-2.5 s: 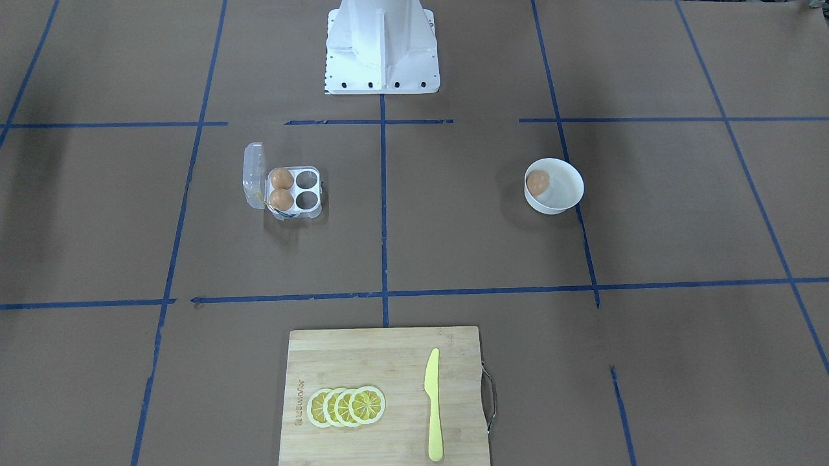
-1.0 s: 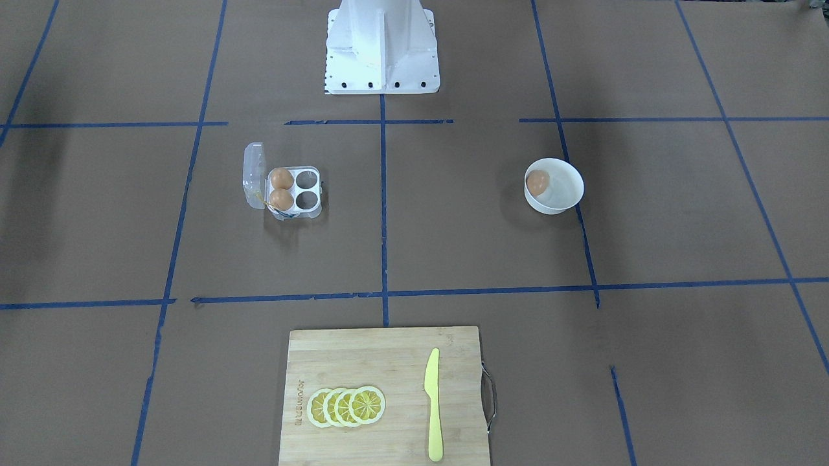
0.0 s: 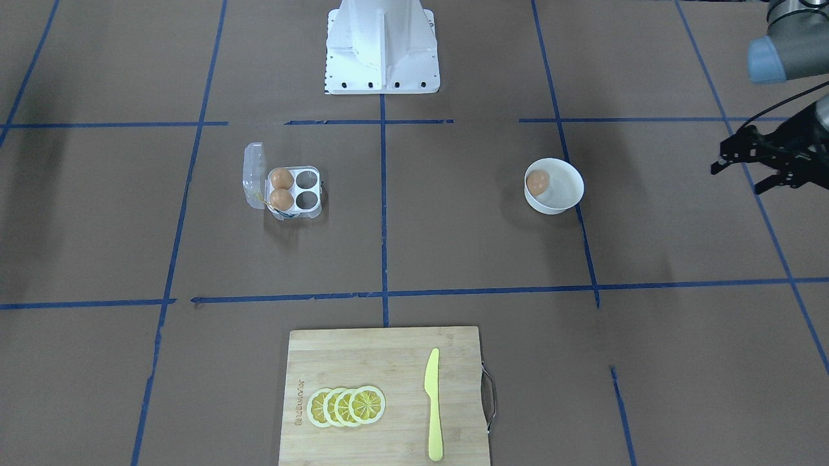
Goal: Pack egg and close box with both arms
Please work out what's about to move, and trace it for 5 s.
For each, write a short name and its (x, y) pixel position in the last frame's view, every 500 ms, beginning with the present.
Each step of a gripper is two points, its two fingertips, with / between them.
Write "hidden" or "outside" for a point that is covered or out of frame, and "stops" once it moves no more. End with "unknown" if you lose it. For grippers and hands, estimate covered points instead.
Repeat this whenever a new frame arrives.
robot's left gripper: (755, 190)/(713, 171) (651, 191)/(616, 174) (597, 199)/(565, 183) (576, 197)/(549, 184) (560, 187)/(533, 176) (554, 186)/(528, 175) (550, 182)/(525, 171) (550, 183)/(527, 172) (552, 184)/(529, 174) (556, 190)/(533, 180) (556, 191)/(533, 181)

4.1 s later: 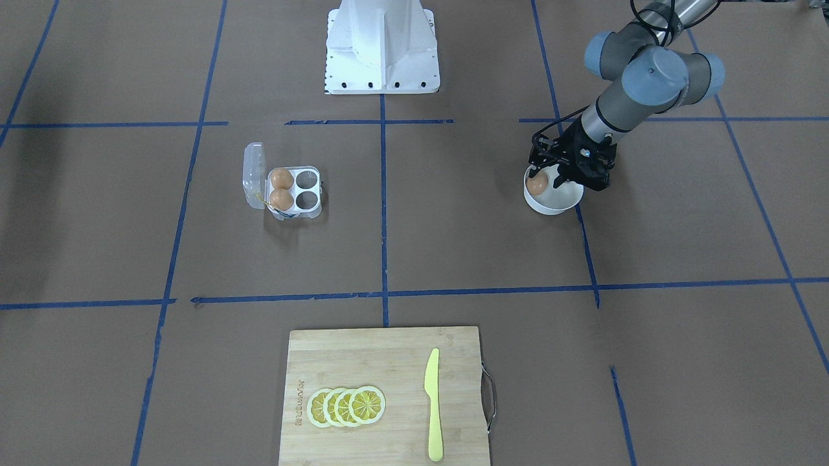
brown egg: (538, 183) (540, 184) (543, 185) (546, 186) (548, 187) (550, 188) (519, 189) (481, 190) (442, 191) (351, 181) (307, 177)
robot's left gripper: (552, 185)/(530, 176) (556, 190)/(533, 180) (556, 191)/(533, 181) (558, 192)/(535, 183) (558, 193)/(536, 184) (558, 194)/(538, 186) (564, 192)/(544, 184) (567, 195)/(545, 188) (469, 199)/(446, 194) (351, 177)/(329, 178) (308, 181)/(286, 184)

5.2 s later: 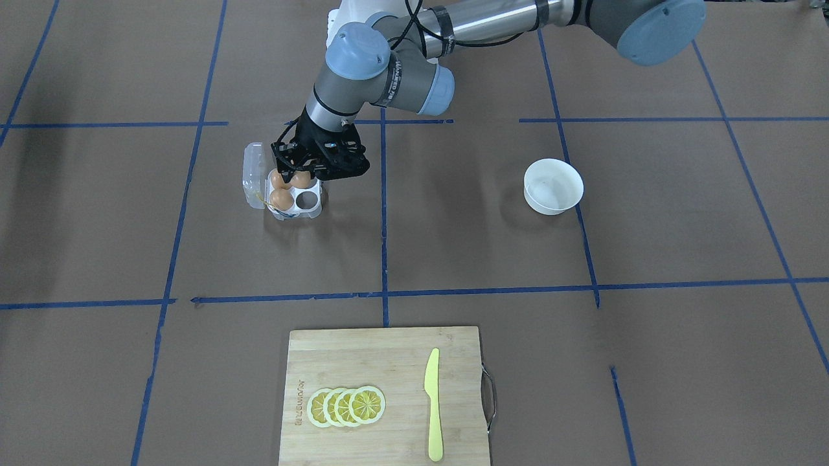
robot's left gripper: (306, 180)/(285, 183) (306, 177)/(285, 180) (313, 178)/(289, 180) (323, 173)/(283, 176) (381, 187)/(341, 188) (530, 236)/(488, 231) (685, 249)/(638, 238) (756, 245)/(705, 232) outside/(774, 211) outside outside
robot's right gripper: outside outside outside outside outside (118, 209)/(70, 215) (289, 192)/(244, 194) (362, 149)/(316, 153) (297, 146)/(248, 149) (113, 173)/(62, 179) outside

